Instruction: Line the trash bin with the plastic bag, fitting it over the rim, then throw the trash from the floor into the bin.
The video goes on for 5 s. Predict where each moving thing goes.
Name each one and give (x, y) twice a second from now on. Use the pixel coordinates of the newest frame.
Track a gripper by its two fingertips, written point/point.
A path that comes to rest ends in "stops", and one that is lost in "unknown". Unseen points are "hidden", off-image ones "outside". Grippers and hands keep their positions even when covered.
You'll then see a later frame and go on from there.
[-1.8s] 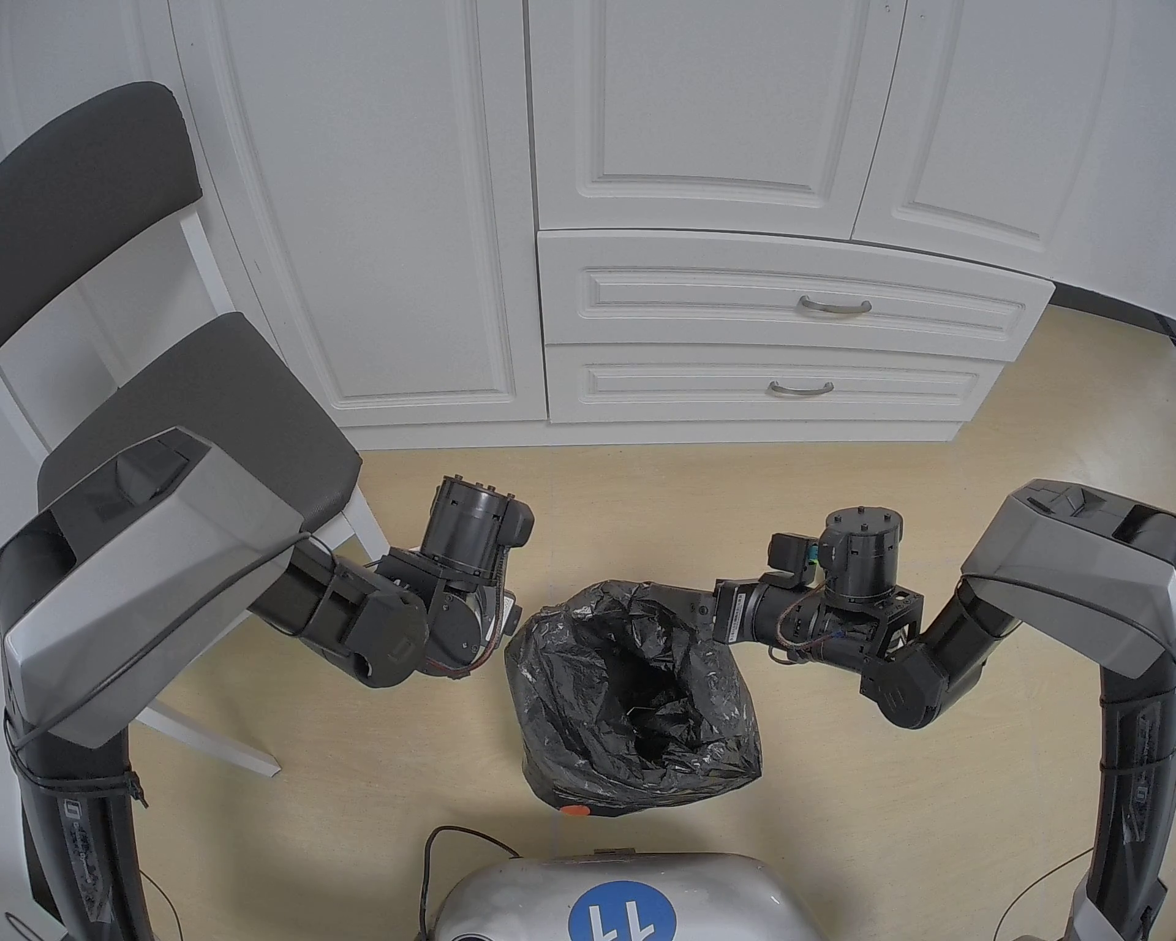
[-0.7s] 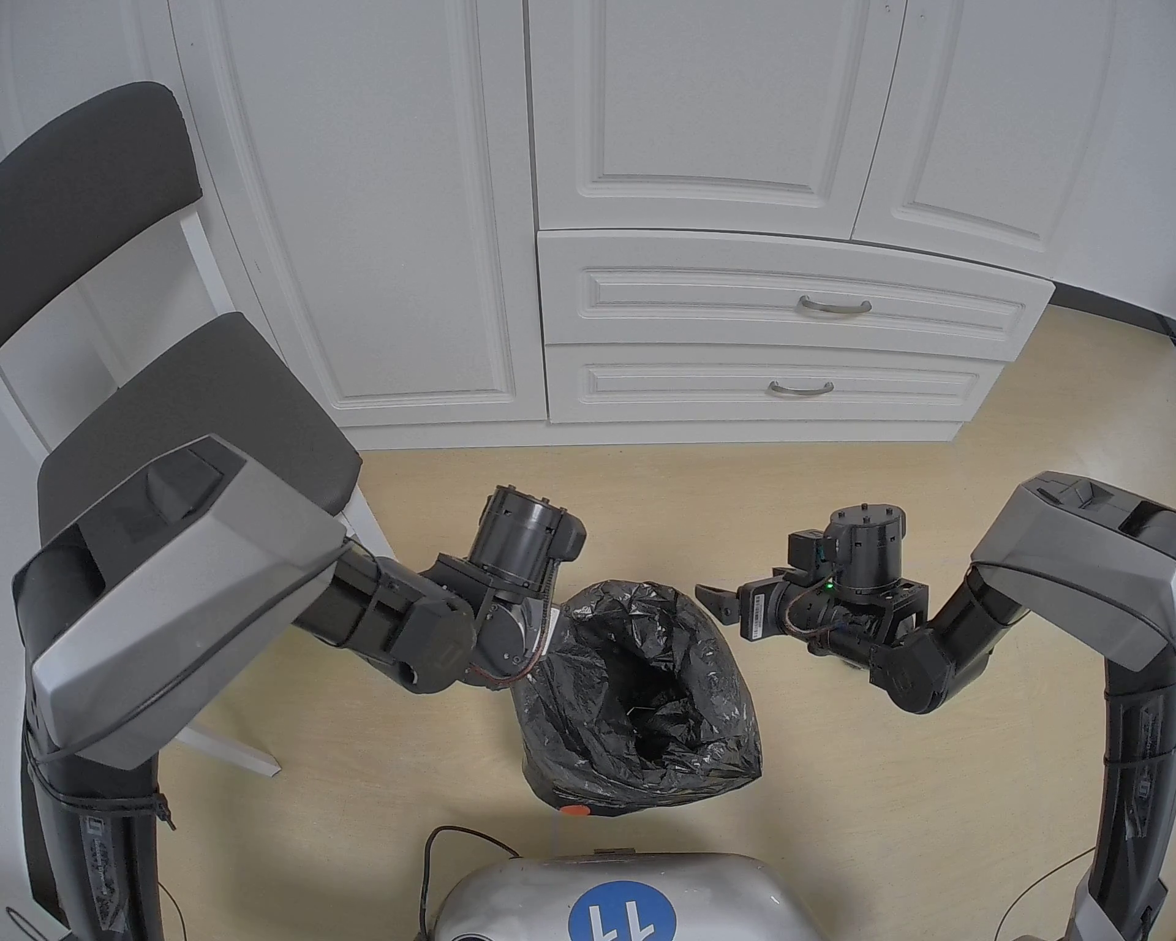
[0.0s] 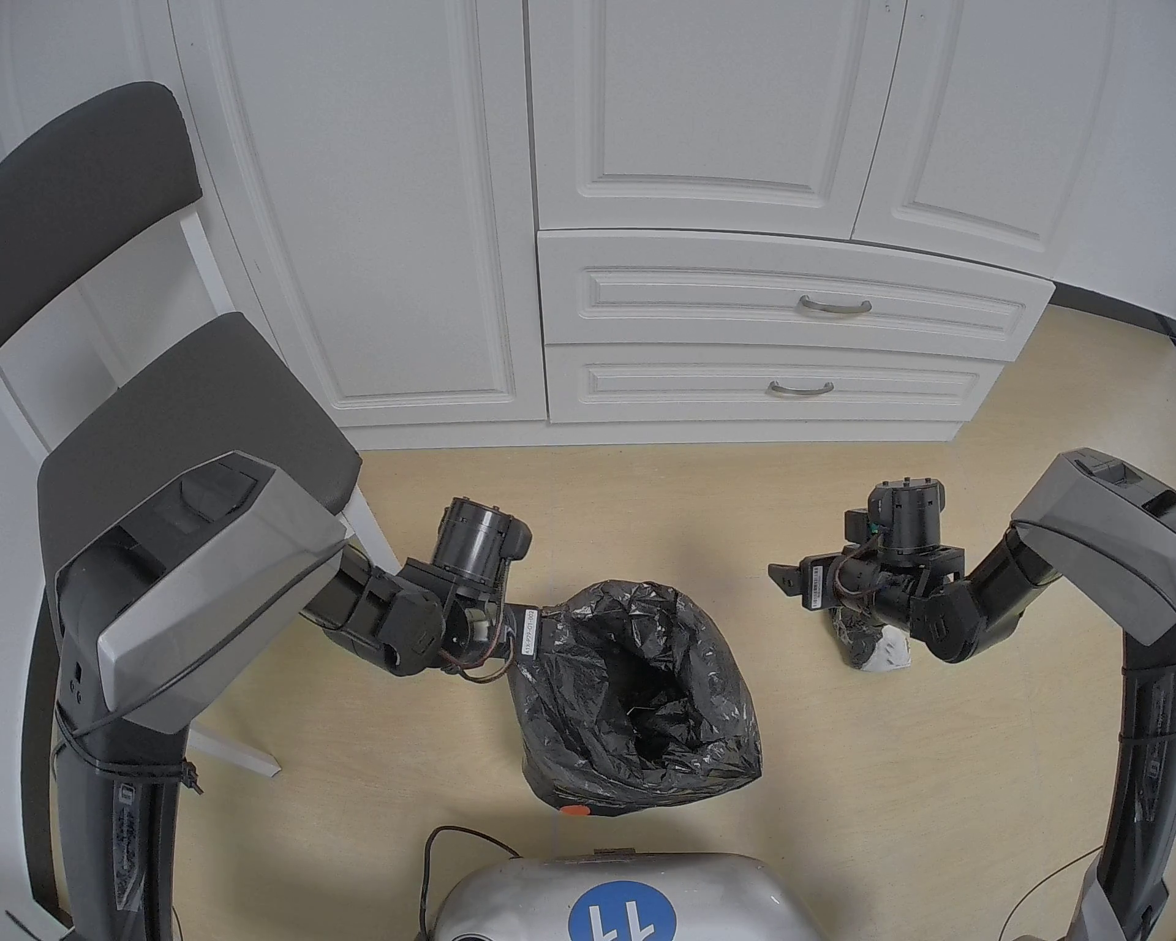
crumpled black and white plastic wrapper: (864, 617) (864, 617) (864, 617) (864, 617) (856, 614) (839, 547) (822, 481) (760, 464) (671, 537) (619, 625) (628, 582)
robot's left gripper: (461, 620)/(547, 629) (464, 605)/(552, 613) (472, 597)/(562, 606) (482, 598)/(573, 609) (481, 595)/(573, 606) (466, 596)/(562, 609) (405, 595)/(511, 607) (290, 615)/(403, 631) (223, 616)/(331, 627) (197, 604)/(301, 611) (193, 602)/(297, 608)
robot's right gripper: (775, 569)/(846, 558) (822, 587)/(886, 580) (853, 600)/(910, 586) (853, 643)/(906, 627) (876, 644)/(880, 643) (876, 630)/(880, 629) (863, 553)/(868, 551) (794, 523)/(801, 521) (649, 631)/(655, 630) (620, 692)/(625, 691) (620, 692)/(625, 691)

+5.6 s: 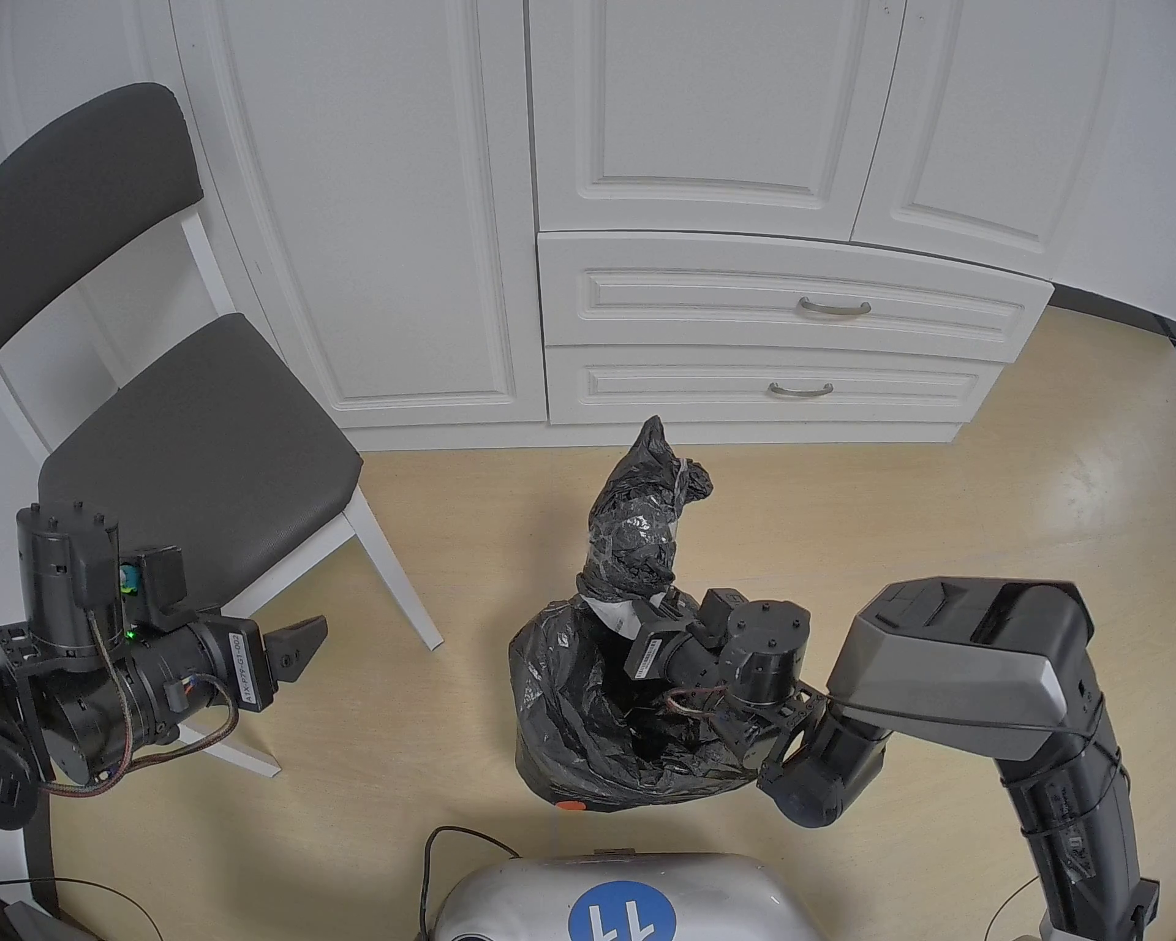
crumpled black and white plastic wrapper: (638, 531) (638, 526) (625, 581) (632, 609) (635, 633) (632, 652) (623, 672) (616, 681) stops
robot's left gripper: (220, 612)/(321, 623) (229, 644)/(327, 663) (230, 651)/(328, 671) (229, 645)/(328, 667) (223, 642)/(322, 664) (224, 643)/(323, 665) (226, 646)/(325, 669) (232, 654)/(331, 678) (263, 669)/(363, 698) (264, 612)/(368, 633) (170, 514)/(273, 515)
robot's right gripper: (639, 598)/(644, 598) (641, 599)/(647, 599) (631, 648)/(637, 648) (640, 680)/(646, 679) (645, 700)/(650, 699) (642, 713)/(657, 710) (610, 715)/(689, 699) (622, 687)/(705, 655) (673, 641)/(762, 609) (744, 589)/(837, 568) (857, 518)/(949, 504)

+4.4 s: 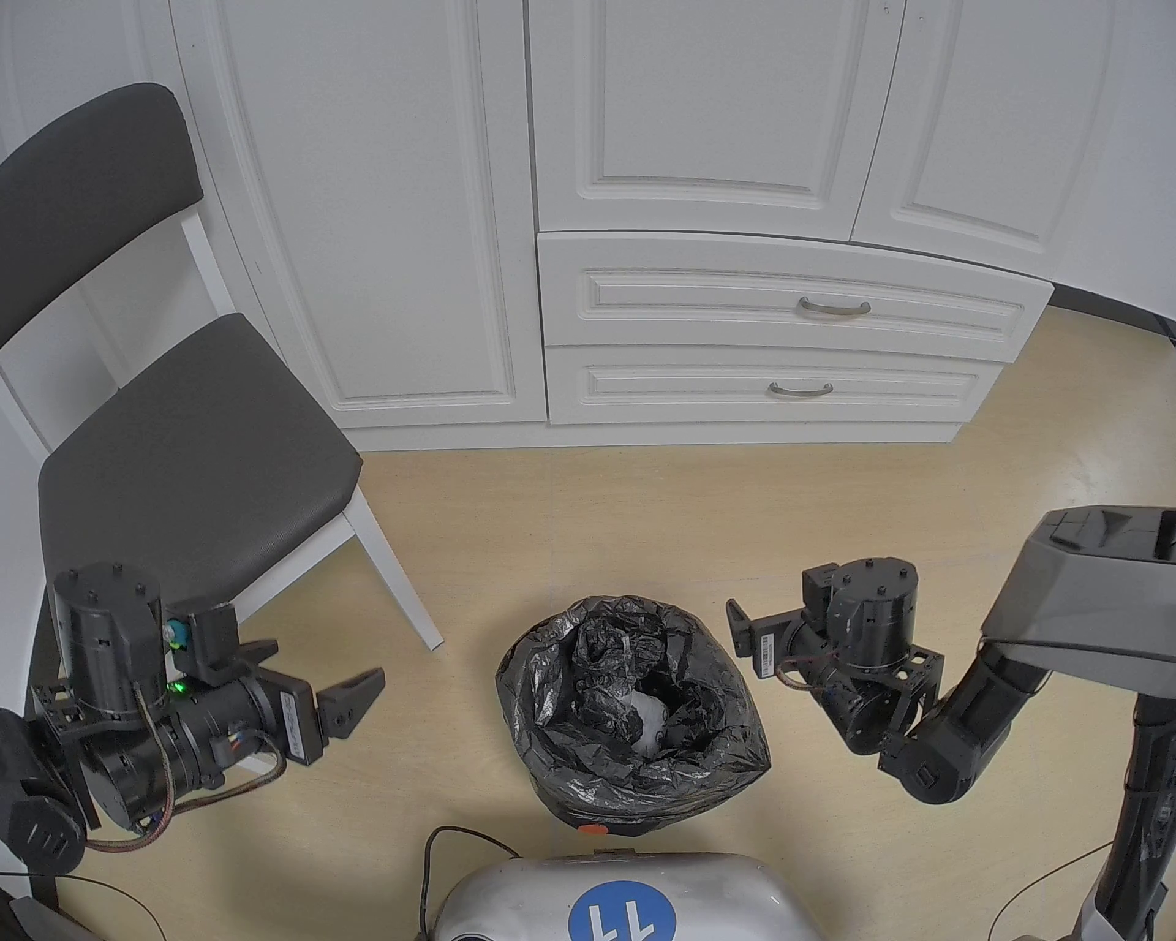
robot's left gripper: (275, 644)/(378, 670) (195, 531)/(301, 537) (85, 473)/(178, 461) outside/(52, 428) outside outside outside outside outside (49, 786)/(135, 831) (56, 790)/(142, 837)
robot's right gripper: (736, 602)/(828, 579) (819, 547)/(913, 527) (1023, 407)/(1102, 421) outside outside outside outside outside outside outside (1121, 773)/outside

